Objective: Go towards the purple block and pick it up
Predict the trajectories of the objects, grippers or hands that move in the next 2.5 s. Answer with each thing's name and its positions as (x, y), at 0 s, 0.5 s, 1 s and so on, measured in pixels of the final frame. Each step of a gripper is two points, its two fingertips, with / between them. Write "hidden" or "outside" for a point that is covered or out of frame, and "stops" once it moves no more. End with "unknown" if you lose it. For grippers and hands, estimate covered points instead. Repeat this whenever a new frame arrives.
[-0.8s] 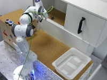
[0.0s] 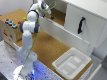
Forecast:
gripper: (50, 15)/(46, 13) (52, 16)/(48, 14) (53, 16)/(49, 14) (53, 17)/(50, 15) (54, 17)/(51, 15) (53, 15)/(52, 14)

